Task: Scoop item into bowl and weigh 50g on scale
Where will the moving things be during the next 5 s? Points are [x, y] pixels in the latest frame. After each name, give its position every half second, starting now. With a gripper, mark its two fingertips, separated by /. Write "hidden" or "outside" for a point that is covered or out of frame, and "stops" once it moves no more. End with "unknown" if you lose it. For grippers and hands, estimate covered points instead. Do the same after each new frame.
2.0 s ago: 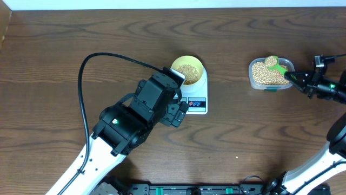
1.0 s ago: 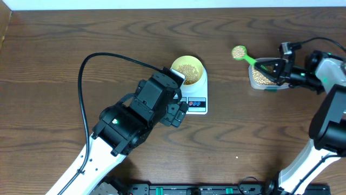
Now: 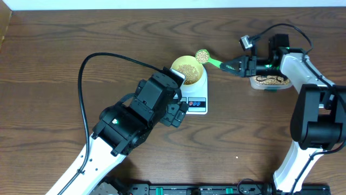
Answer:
green plastic scoop: [209, 60] [206, 57] [196, 58] [196, 59] [197, 62] [198, 66] [197, 68] stops
robot's right gripper: [221, 66]/[221, 66] [218, 63]/[218, 63] [208, 64]/[208, 64] [207, 64]/[207, 64] [208, 67]/[208, 67] [210, 72]/[210, 72] [205, 74]/[205, 74] [207, 68]/[207, 68] [206, 71]/[206, 71] stops

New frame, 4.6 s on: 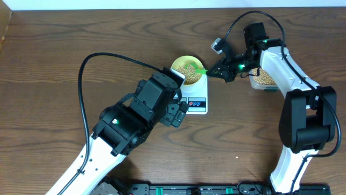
robot's right gripper: [208, 73]/[208, 73] [208, 71]/[208, 71] [205, 71]/[205, 71] [206, 70]/[206, 70] [206, 70]/[206, 70] [206, 69]/[206, 69] [206, 68]/[206, 68] stops

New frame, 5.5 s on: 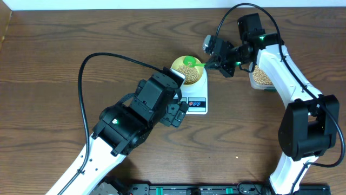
green plastic scoop: [195, 63] [195, 62] [194, 60] [189, 61] [205, 20] hidden hidden hidden hidden hidden hidden
robot's right gripper: [207, 65]/[207, 65] [206, 64]/[206, 64] [206, 62]/[206, 62] [201, 62]/[201, 62] [219, 29]/[219, 29] [287, 51]/[287, 51] [285, 66]/[285, 66] [275, 75]/[275, 75] [271, 77]/[271, 77] [267, 76]/[267, 76] [266, 75]/[266, 75]

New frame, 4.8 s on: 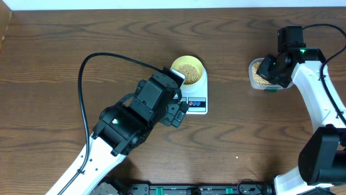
green plastic scoop: hidden hidden [263, 71] [266, 69] [269, 63] [264, 51] [237, 34] [196, 51] [192, 60] [197, 60] [195, 62]
robot's right gripper: [266, 76]/[266, 76] [267, 73]/[267, 73] [263, 71]/[263, 71] [266, 72]/[266, 72] [272, 66]/[272, 66] [272, 58]/[272, 58] [242, 42]/[242, 42] [206, 56]/[206, 56] [200, 65]/[200, 65] [206, 65]/[206, 65] [200, 68]/[200, 68]

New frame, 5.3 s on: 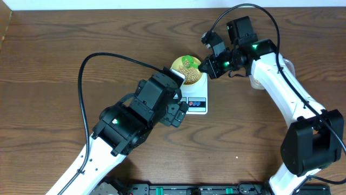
green plastic scoop: [192, 64] [194, 66] [193, 66] [193, 66] [194, 64] [199, 62] [198, 63] [195, 66] [193, 68] [195, 62] [208, 54]
robot's right gripper: [201, 68]/[201, 68] [202, 71]/[202, 71] [203, 72]/[203, 72] [202, 71]/[202, 71] [202, 69]/[202, 69] [208, 66]/[208, 66] [206, 66]/[206, 66] [200, 74]/[200, 74] [202, 72]/[202, 72] [198, 69]/[198, 69] [215, 56]/[215, 56]

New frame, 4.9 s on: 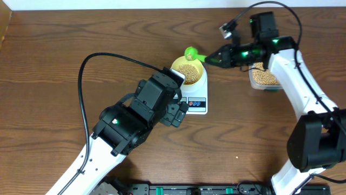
green plastic scoop: [197, 56] [239, 48] [266, 62] [277, 74] [278, 72] [277, 76] [277, 78] stops
robot's right gripper: [207, 60]/[207, 60] [246, 51]/[246, 51] [278, 68]/[278, 68] [283, 78]/[283, 78] [280, 76]/[280, 76] [279, 83]/[279, 83] [261, 76]/[287, 76] [257, 69]/[291, 62] [259, 109]/[296, 101] [278, 103]/[311, 111] [280, 110]/[310, 120]

